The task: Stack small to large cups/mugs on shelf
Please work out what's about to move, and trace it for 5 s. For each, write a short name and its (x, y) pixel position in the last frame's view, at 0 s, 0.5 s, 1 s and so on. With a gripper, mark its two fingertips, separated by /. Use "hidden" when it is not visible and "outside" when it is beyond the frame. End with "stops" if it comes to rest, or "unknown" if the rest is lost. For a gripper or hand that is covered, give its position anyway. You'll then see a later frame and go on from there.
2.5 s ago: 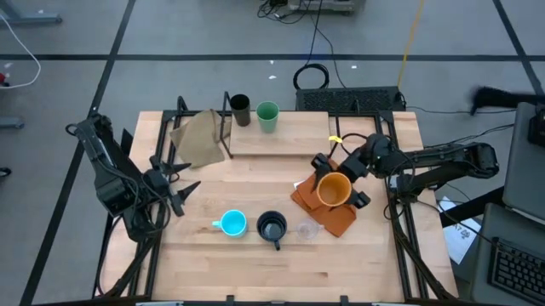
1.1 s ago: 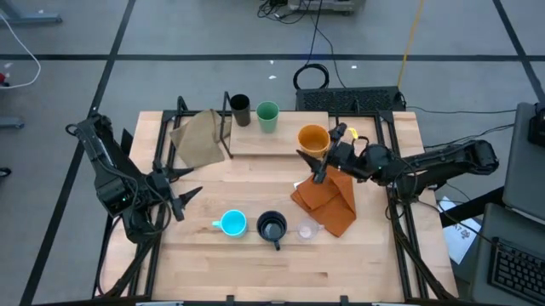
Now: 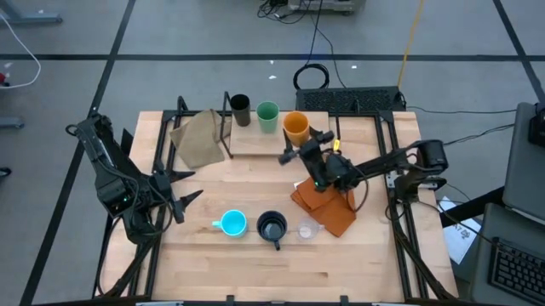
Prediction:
orange cup: (296, 128) (297, 121) (298, 117) (296, 118) (295, 117) stops
robot's right gripper: (285, 129)/(301, 121) (287, 118)/(303, 113) (289, 116)/(304, 113) (285, 118)/(299, 113) (286, 116)/(300, 111) stops

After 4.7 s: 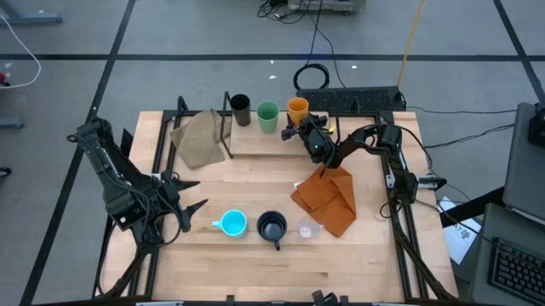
robot's right gripper: (289, 112)/(302, 107) (285, 113)/(299, 108) (286, 112)/(299, 107) (286, 112)/(299, 107) (285, 113)/(300, 106) (284, 114)/(301, 106) (284, 114)/(301, 107) (287, 110)/(306, 102) (286, 107)/(306, 99) (284, 108)/(305, 95) (321, 145)/(335, 121)

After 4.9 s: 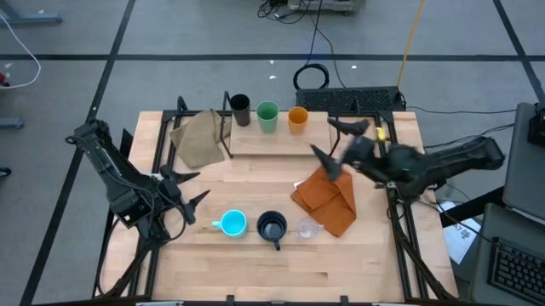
robot's left gripper: (201, 173)/(211, 190) (203, 178)/(212, 195) (206, 182)/(213, 200) (207, 165)/(218, 180) (240, 177)/(244, 195) (260, 194)/(260, 212) (258, 195)/(258, 213) (262, 200)/(262, 216) (265, 206)/(265, 221) (264, 209)/(264, 224) (264, 210)/(264, 225)
robot's right gripper: (312, 143)/(327, 120) (366, 183)/(359, 150) (331, 207)/(332, 177) (328, 198)/(332, 171) (329, 197)/(333, 170) (329, 197)/(333, 170) (332, 213)/(331, 184) (331, 215)/(330, 185) stops

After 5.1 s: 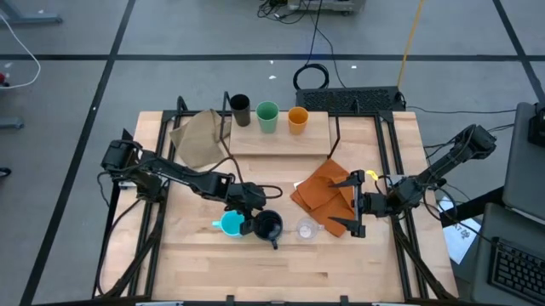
dark navy mug: (268, 226) (268, 226) (266, 226) (263, 227) (265, 222) (268, 204) (263, 183) (257, 161) (252, 144) (248, 139) (246, 136)
robot's left gripper: (263, 210)/(263, 225) (263, 210)/(264, 225) (265, 211)/(265, 220) (266, 214)/(266, 215) (268, 209)/(268, 209) (271, 188)/(271, 189) (260, 152)/(260, 153) (253, 130)/(254, 131) (251, 129)/(251, 130) (245, 124)/(246, 125) (244, 121)/(244, 121)

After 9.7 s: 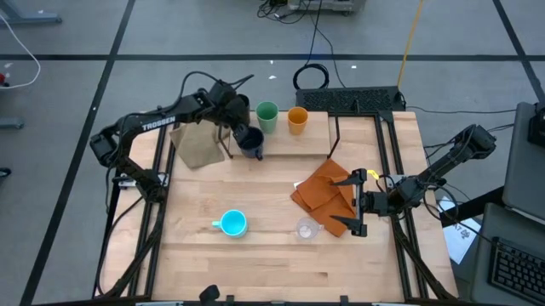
robot's left gripper: (247, 124)/(249, 126) (244, 118)/(246, 121) (225, 125)/(226, 129) (198, 156)/(198, 161) (205, 184)/(206, 189) (206, 214)/(207, 219) (209, 224)/(210, 229) (211, 219)/(212, 228) (212, 215)/(215, 229) (215, 213)/(218, 227) (218, 214)/(220, 227)

